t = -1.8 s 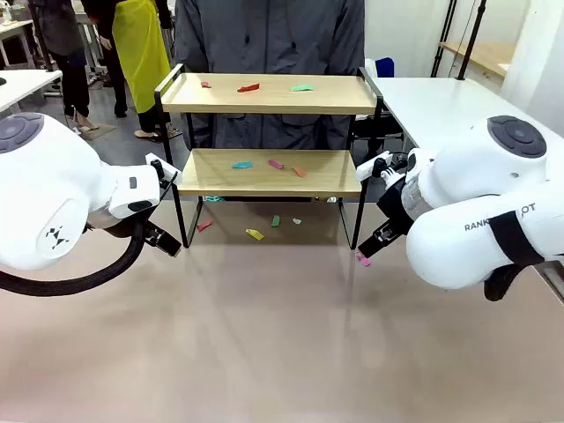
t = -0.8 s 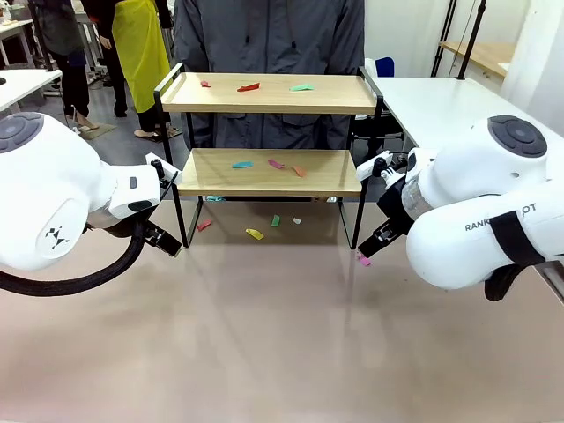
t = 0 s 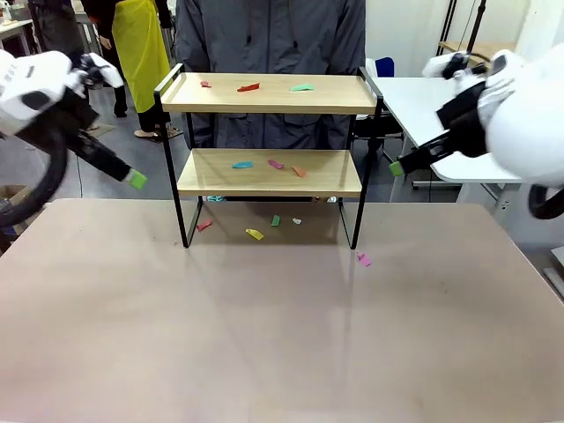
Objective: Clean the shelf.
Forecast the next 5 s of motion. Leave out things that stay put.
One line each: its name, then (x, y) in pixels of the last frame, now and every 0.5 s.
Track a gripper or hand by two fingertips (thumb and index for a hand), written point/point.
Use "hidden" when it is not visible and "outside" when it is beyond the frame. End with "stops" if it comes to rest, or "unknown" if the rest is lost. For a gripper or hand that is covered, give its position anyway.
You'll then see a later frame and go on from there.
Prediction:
turquoise microfiber duster: (214, 188) (214, 188) (214, 188) (214, 188) (214, 188) (213, 188) (212, 188) (198, 170) (181, 147) (164, 124) (149, 131)
hand on the left: outside outside outside outside outside outside outside outside outside (162, 108)/(147, 115) (151, 119)/(132, 124)
robot's left gripper: (136, 182)/(116, 164) (101, 190)/(102, 169) (100, 190)/(100, 169) (90, 171)/(94, 154) (77, 157)/(85, 138) (73, 159)/(85, 141) (73, 158)/(85, 140) (72, 154)/(85, 135) (70, 158)/(84, 139) stops
robot's right gripper: (428, 156)/(398, 170) (465, 163)/(451, 179) (463, 163)/(448, 179) (488, 152)/(480, 164) (495, 143)/(491, 155) (499, 146)/(495, 160) (500, 140)/(496, 156) (492, 146)/(489, 162) stops

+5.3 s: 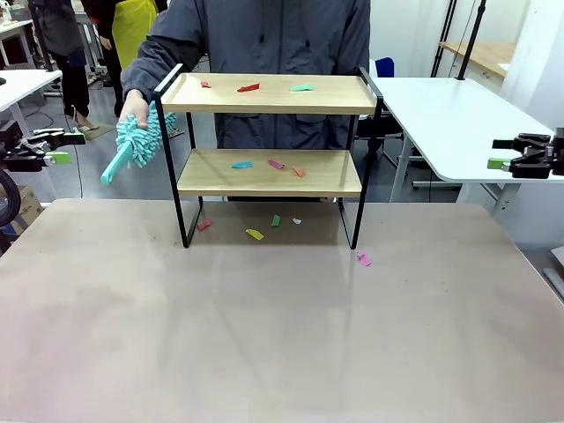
turquoise microfiber duster: (141, 140) (144, 136) (139, 134) (136, 132) (133, 131) (131, 132) stops
hand on the left: (143, 127)/(121, 131) (148, 120)/(126, 125) (143, 118)/(121, 123) (139, 116)/(116, 121) (135, 117)/(112, 122) (132, 119)/(109, 123) stops
robot's left gripper: (70, 158)/(84, 139) (70, 158)/(84, 139) (70, 158)/(84, 139) (62, 115)/(64, 112) (65, 96)/(38, 97) (89, 109)/(57, 111) (87, 104)/(51, 104) (108, 129)/(66, 123) (124, 154)/(83, 149) (113, 159)/(103, 158) (106, 160)/(105, 160)

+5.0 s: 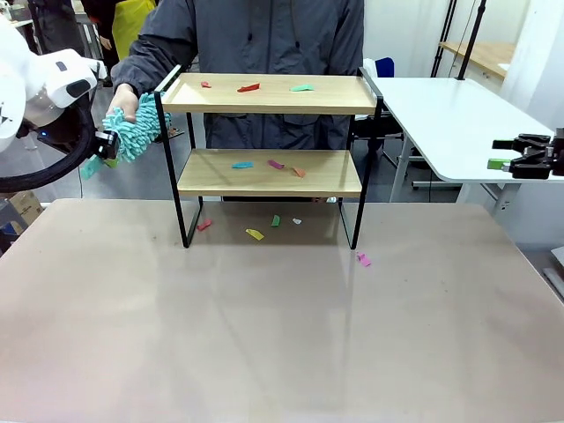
turquoise microfiber duster: (128, 134) (125, 133) (126, 133) (124, 133) (109, 146) (79, 177) (48, 208) (77, 228) (85, 238) stops
hand on the left: (130, 120)/(107, 124) (127, 118)/(106, 123) (148, 135)/(133, 142) (189, 172)/(178, 177) outside outside outside outside outside outside outside
hand on the right: outside outside outside outside outside outside outside outside outside (281, 130)/(284, 137) (230, 61)/(220, 62)
robot's left gripper: (106, 160)/(105, 160) (102, 161)/(97, 161) (104, 163)/(98, 162) (104, 163)/(98, 162) (65, 161)/(59, 160) outside outside outside outside stops

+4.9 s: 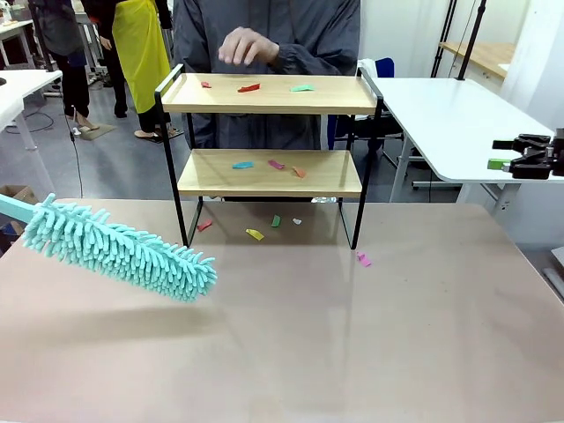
turquoise microfiber duster: (83, 240) (83, 240) (83, 240) (83, 240) (63, 209) (145, 90) (231, 21) (230, 22) (331, 9) (352, 35) (355, 55)
hand on the right: (231, 58)/(220, 59) (228, 71)/(217, 76) (229, 71)/(217, 76) (229, 70)/(217, 76) (229, 70)/(217, 76) outside outside outside outside outside outside
robot's left gripper: outside outside outside outside outside (2, 70)/(4, 68) (150, 27)/(144, 27) (150, 30)/(144, 32) (330, 17)/(317, 20) (357, 48)/(347, 50) (368, 79)/(359, 81)

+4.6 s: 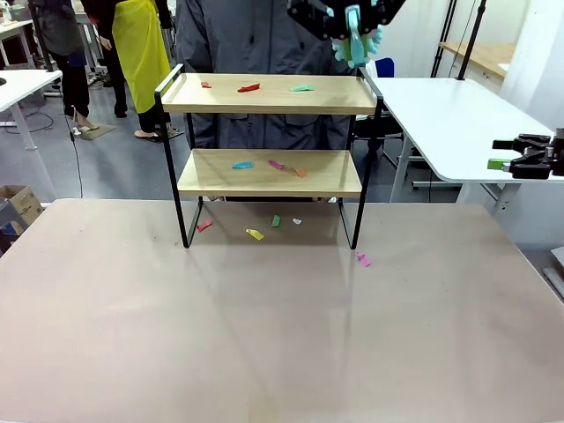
turquoise microfiber duster: (356, 40) (355, 59) (354, 78) (351, 83) (310, 84) (224, 85) (200, 71) (193, 55) (213, 55) (235, 44) (198, 111)
light green paper scrap: (301, 88) (301, 88) (301, 88) (301, 88) (285, 89) hidden hidden (186, 172) stops
long red paper scrap: (248, 88) (248, 88) (248, 88) (248, 88) (248, 88) hidden hidden (169, 91) (169, 91) (169, 91) hidden
small red paper scrap: (205, 85) (205, 85) (205, 85) (205, 85) (205, 85) hidden hidden (177, 219) stops
robot's left gripper: (362, 53)/(352, 55) (367, 83)/(359, 85) (364, 97)/(357, 99) (363, 101)/(355, 103) (321, 107)/(313, 108) (225, 109)/(218, 109) (173, 83)/(165, 81) (191, 72)/(183, 69) (209, 83)/(201, 81) (199, 54)/(192, 55) (118, 132)/(114, 131)

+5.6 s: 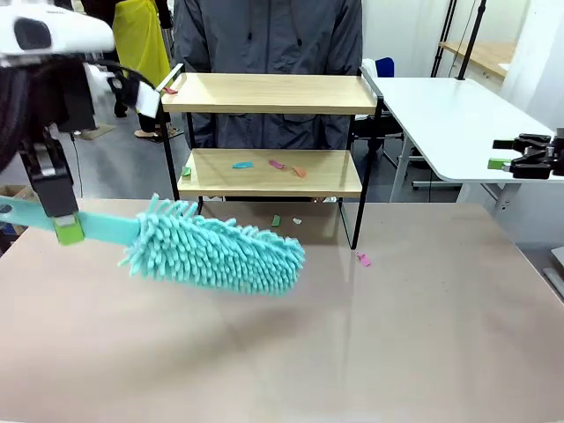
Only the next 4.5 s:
turquoise microfiber duster: (167, 241) (176, 263) (176, 263) (176, 263) (176, 263) (176, 263) (176, 263) (176, 263) (215, 233) (278, 192)
hand on the right: outside outside outside outside (297, 139)/(298, 150) (297, 142)/(298, 153) (298, 144)/(298, 157) (298, 146)/(298, 160) (298, 146)/(298, 160) (301, 129)/(303, 139)
robot's left gripper: (72, 243)/(71, 239) (83, 256)/(83, 251) (83, 256)/(83, 251) (83, 256)/(83, 251) (83, 256)/(83, 251) (83, 256)/(83, 251) (83, 256)/(83, 251) (83, 256)/(83, 251) (121, 241)/(120, 238) (222, 213)/(216, 212)

